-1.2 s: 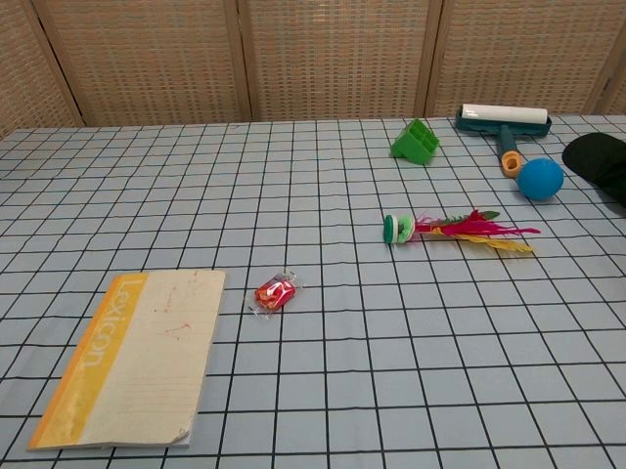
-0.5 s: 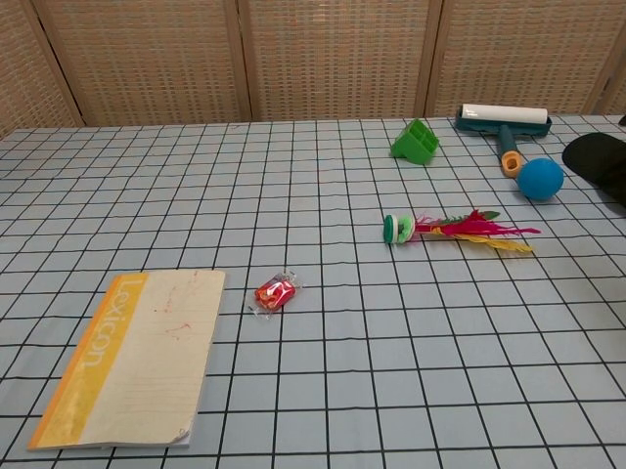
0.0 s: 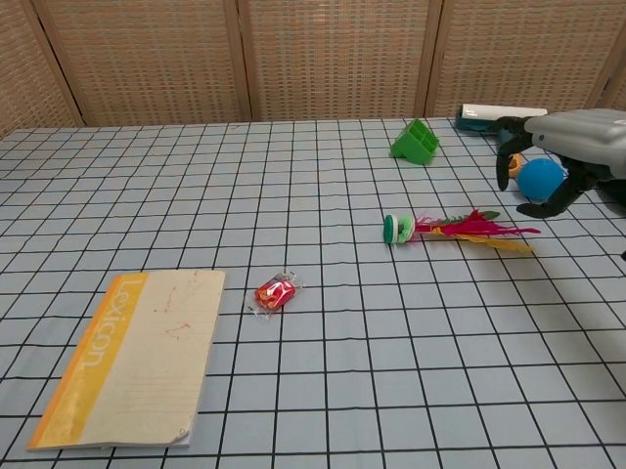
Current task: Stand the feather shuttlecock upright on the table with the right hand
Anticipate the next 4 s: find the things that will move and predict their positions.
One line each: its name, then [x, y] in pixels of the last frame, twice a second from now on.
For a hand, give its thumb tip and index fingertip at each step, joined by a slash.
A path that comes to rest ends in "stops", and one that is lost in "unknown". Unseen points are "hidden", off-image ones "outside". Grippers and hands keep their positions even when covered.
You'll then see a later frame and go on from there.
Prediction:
feather shuttlecock: [456, 230] [456, 230] [456, 230] [456, 226] [461, 212] [482, 182] [509, 186] [523, 185] [554, 183]
right robot hand: [517, 208]/[503, 189] [504, 234]/[493, 217] [508, 238]/[501, 225] [504, 225]/[502, 220] [508, 196]/[505, 192] [510, 153]/[505, 148] [518, 161]/[507, 147] [528, 184]/[495, 144] outside

